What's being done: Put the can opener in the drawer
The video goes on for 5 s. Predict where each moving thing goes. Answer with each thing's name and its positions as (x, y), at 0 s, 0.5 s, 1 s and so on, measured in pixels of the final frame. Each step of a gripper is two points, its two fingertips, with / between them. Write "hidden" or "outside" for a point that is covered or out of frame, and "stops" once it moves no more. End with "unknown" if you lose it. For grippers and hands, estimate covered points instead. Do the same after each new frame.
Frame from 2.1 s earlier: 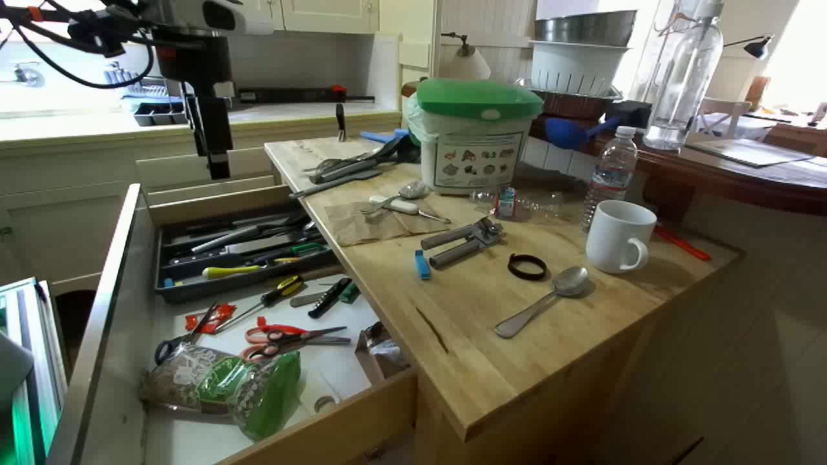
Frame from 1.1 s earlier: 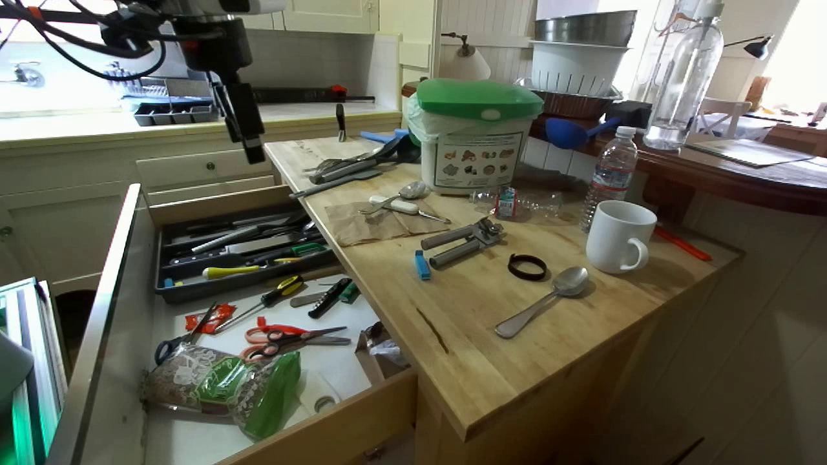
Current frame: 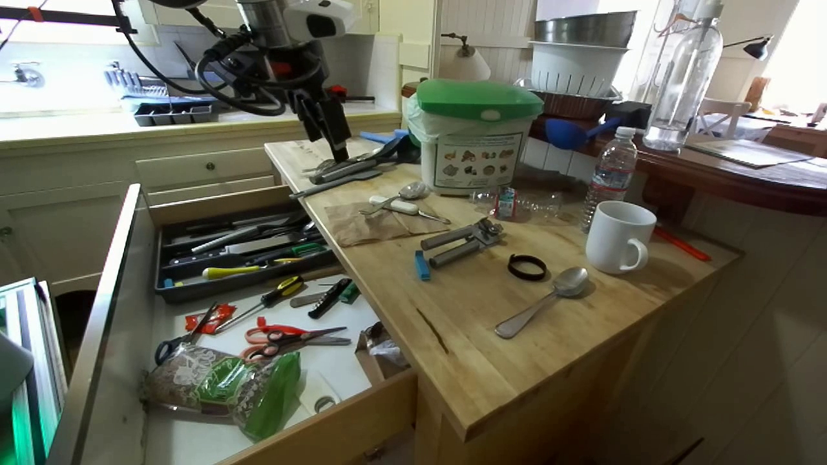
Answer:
gripper: (342, 160)/(317, 142) (375, 163)/(349, 142) (446, 186)/(416, 173) (499, 202)/(462, 200) (507, 209)/(469, 212) (457, 225)/(433, 224) (425, 233)/(411, 225) (422, 234)/(410, 216) (425, 227)/(411, 208) (441, 221)/(418, 206) (458, 238)/(430, 223)

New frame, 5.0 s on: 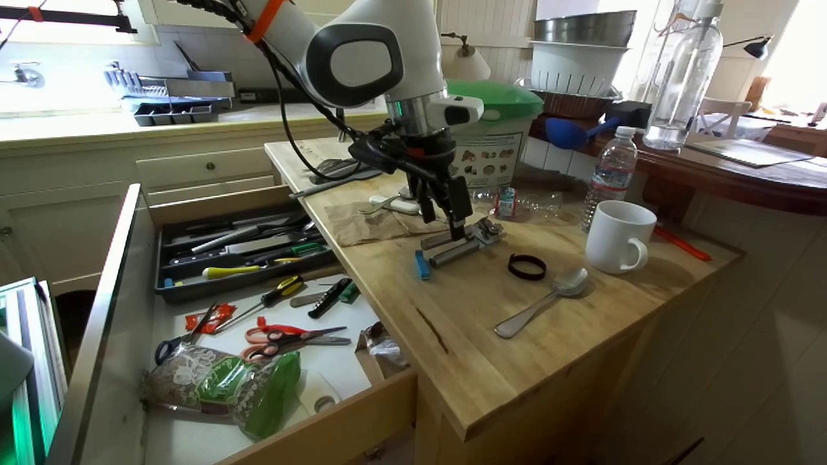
grey metal can opener: (465, 240) (472, 236) (479, 231) (491, 203) (453, 146) (371, 120) (280, 107) (280, 109) (266, 110) (197, 136) (128, 163)
gripper: (458, 238)/(430, 223) (465, 252)/(444, 242) (464, 250)/(457, 246) (475, 207)/(467, 205) (436, 140)/(430, 138) (319, 107)/(319, 105) (244, 98)/(243, 93) (244, 99)/(243, 94) (231, 103)/(227, 98) (136, 113)/(128, 107) (84, 151)/(79, 146)

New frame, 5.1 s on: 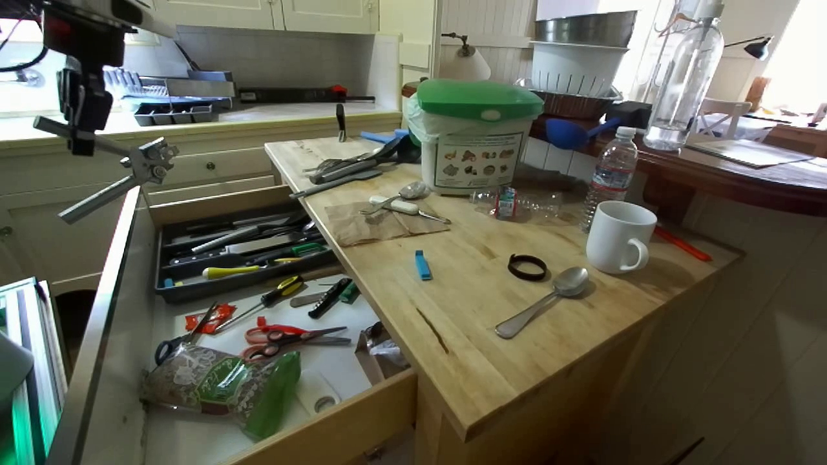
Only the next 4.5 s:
grey metal can opener: (119, 167) (143, 187) (167, 207) (189, 220) (199, 225) (203, 232) (213, 234) (233, 239) (252, 244) (262, 247)
gripper: (85, 157)/(81, 153) (123, 182)/(121, 178) (150, 210)/(148, 206) (158, 215)/(157, 211) (170, 216)/(172, 212) (172, 225)/(175, 222) (183, 220)/(185, 216) (211, 224)/(214, 219) (237, 233)/(239, 228) (245, 253)/(248, 246)

